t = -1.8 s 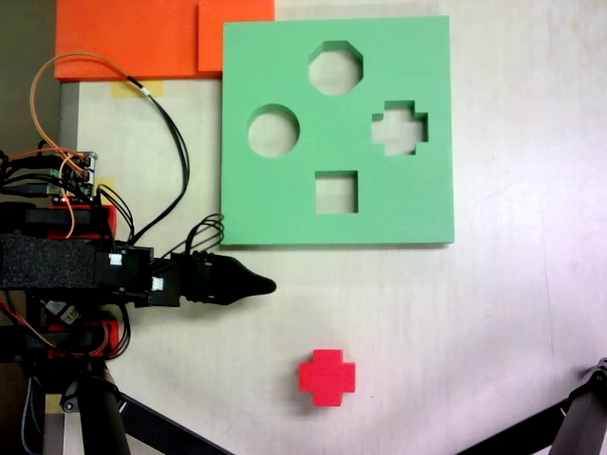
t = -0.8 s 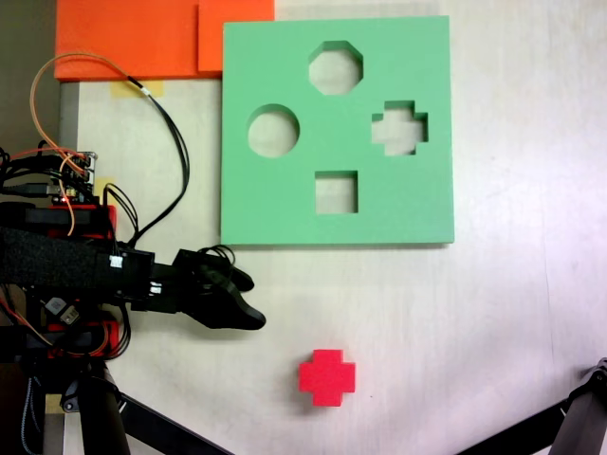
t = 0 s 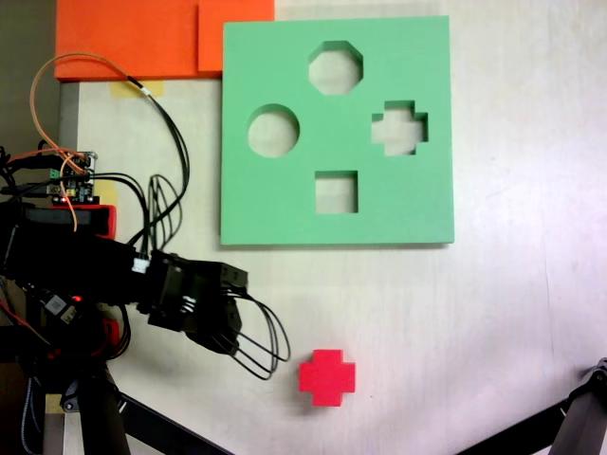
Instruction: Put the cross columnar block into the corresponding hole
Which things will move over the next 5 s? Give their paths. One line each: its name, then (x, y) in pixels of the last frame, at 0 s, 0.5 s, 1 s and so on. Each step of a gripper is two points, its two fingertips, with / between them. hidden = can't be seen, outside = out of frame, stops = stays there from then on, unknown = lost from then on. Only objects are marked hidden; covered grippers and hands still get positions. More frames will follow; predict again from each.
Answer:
red cross-shaped block: (327, 378) (327, 378) (327, 378) (327, 377) (317, 372) (314, 312) (320, 217) (361, 148) (377, 131) (386, 125) (394, 120)
black robot gripper: (216, 296)/(218, 349) (277, 329)/(275, 405) (322, 349)/(321, 434) (327, 350)/(325, 414) (316, 346)/(314, 397) (311, 284)/(306, 338) (313, 187)/(305, 244) (351, 120)/(343, 177) (366, 104)/(358, 160) (374, 99)/(366, 154) (382, 94)/(373, 148)

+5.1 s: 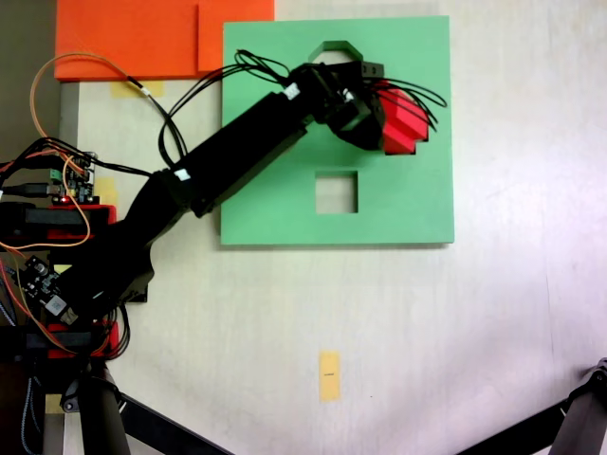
red cross-shaped block: (396, 118) (396, 118) (396, 119) (393, 110) (378, 108) (374, 112) (379, 115) (384, 118) (396, 111) (398, 115) (399, 120)
black robot gripper: (383, 93)/(375, 147) (384, 93)/(375, 147) (384, 94)/(374, 148) (382, 89)/(369, 142) (368, 86)/(355, 140) (366, 89)/(359, 143) (377, 91)/(374, 146) (387, 94)/(389, 149) (396, 88)/(399, 143) (397, 92)/(401, 147) (398, 95)/(402, 151)

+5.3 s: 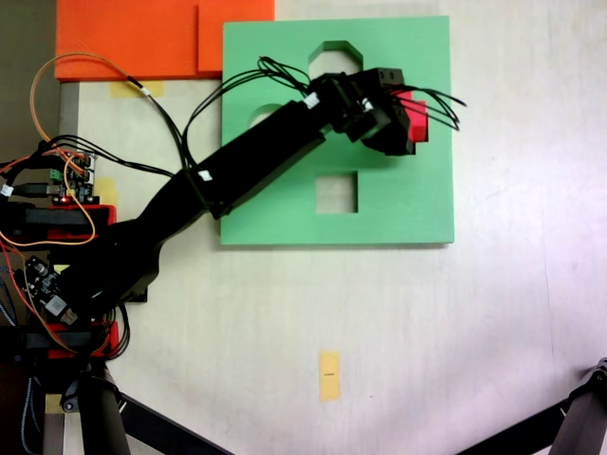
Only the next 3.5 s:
black robot gripper: (399, 98)/(403, 154) (364, 94)/(399, 154) (343, 202)/(365, 238) (311, 273)/(316, 291) (273, 286)/(275, 289) stops

